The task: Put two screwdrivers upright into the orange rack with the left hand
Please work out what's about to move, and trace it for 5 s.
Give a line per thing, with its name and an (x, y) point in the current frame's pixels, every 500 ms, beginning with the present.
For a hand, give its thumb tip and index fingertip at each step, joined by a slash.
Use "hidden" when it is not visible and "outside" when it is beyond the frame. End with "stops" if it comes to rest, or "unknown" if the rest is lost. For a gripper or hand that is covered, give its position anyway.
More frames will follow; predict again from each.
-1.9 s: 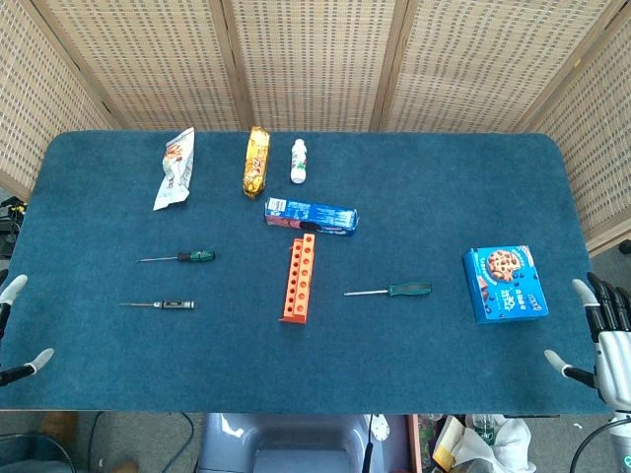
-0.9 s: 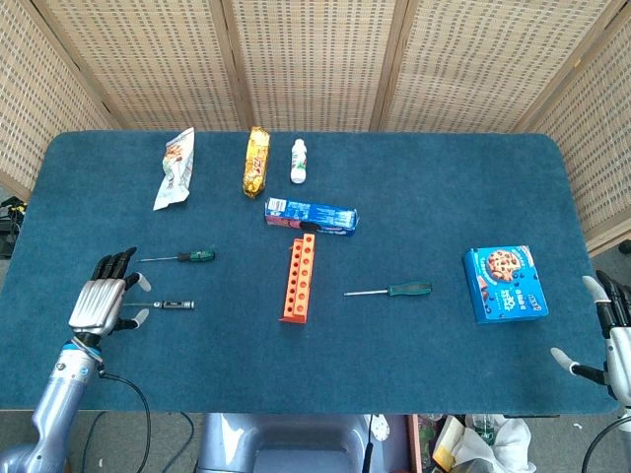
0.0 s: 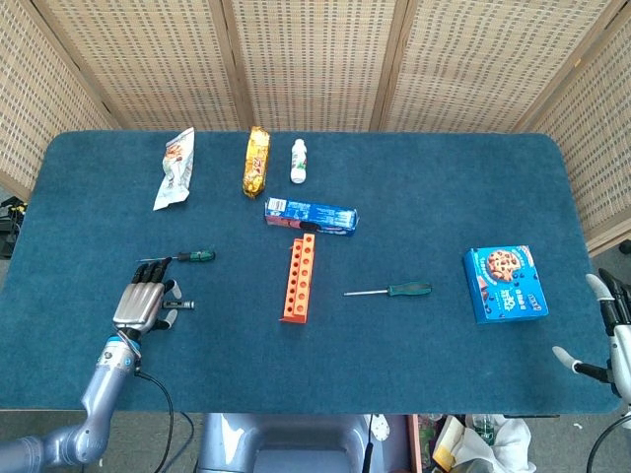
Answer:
black and silver precision screwdriver: (166, 305) (166, 305) (166, 305) (173, 300) (194, 293) (237, 290) (277, 289) (290, 289) (297, 288) (300, 288) (301, 292)
left hand: (175, 311)/(179, 297) (178, 311)/(181, 299) (183, 310)/(184, 299) (189, 305)/(190, 294) (201, 298)/(204, 286) (238, 295)/(243, 282) (275, 294)/(280, 281) (289, 295)/(293, 282) (297, 294)/(300, 282) (301, 294)/(304, 282) (302, 298)/(304, 286)
right hand: (553, 348)/(587, 275) (555, 346)/(589, 274) (555, 345)/(589, 273) (555, 345)/(590, 273) (556, 345)/(592, 273) (558, 344)/(594, 272) (559, 343)/(596, 271) (561, 343)/(598, 270) (563, 342)/(601, 270) stops

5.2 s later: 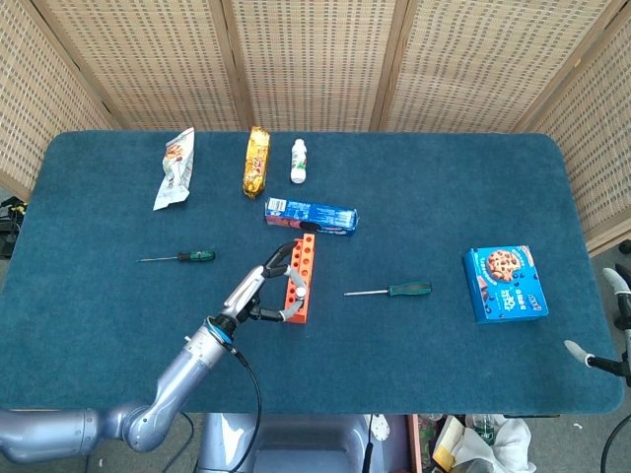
left hand: (302, 301)/(304, 288) (302, 302)/(304, 289) (303, 303)/(305, 291) (304, 303)/(306, 291) (305, 308)/(306, 282) (307, 318)/(308, 256) (293, 318)/(295, 239) (296, 308)/(307, 230) (314, 293)/(323, 217) (312, 291)/(318, 219) (300, 291)/(308, 222)

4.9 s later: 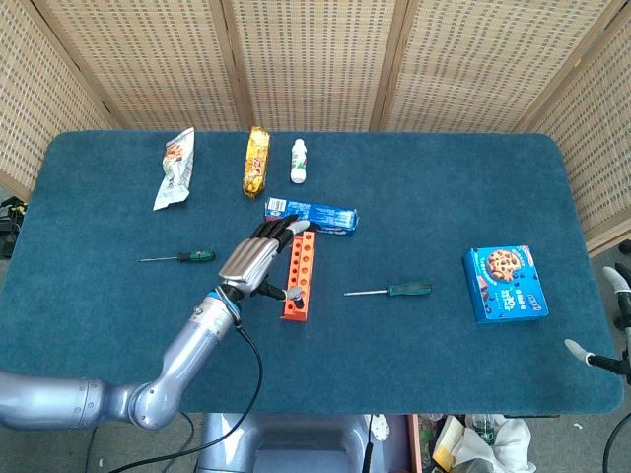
left hand: (301, 290)/(309, 223) (298, 296)/(308, 220) (302, 299)/(315, 223) (303, 293)/(312, 217) (272, 281)/(277, 215) (201, 268)/(202, 230) (189, 266)/(186, 239) (200, 261)/(198, 241) (201, 262)/(200, 246) stops

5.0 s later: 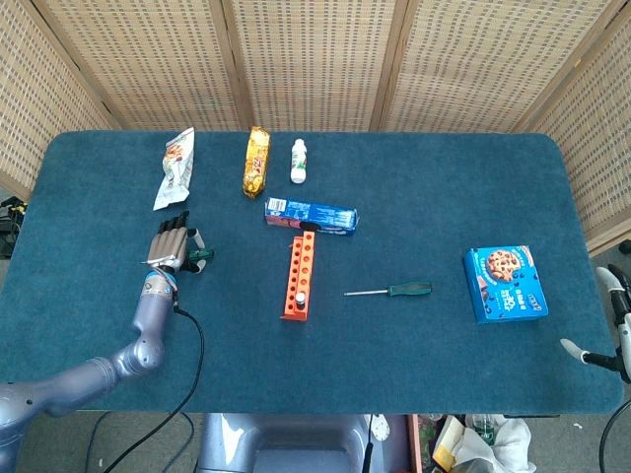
green and black screwdriver: (187, 256) (198, 243) (239, 236) (284, 241) (297, 234) (300, 232) (304, 233) (304, 239) (307, 247) (306, 250) (306, 252)
left hand: (204, 260)/(203, 248) (212, 246)/(211, 232) (246, 240)/(246, 224) (288, 246)/(289, 229) (300, 236)/(301, 220) (304, 235)/(304, 218) (309, 236)/(309, 219) (309, 243)/(309, 228) (312, 251)/(313, 237) (311, 254)/(310, 240) (311, 258)/(308, 234)
right hand: (561, 340)/(596, 268) (560, 341)/(596, 268) (561, 340)/(598, 268) (564, 339)/(602, 268) (570, 337)/(610, 265) (573, 335)/(615, 264) stops

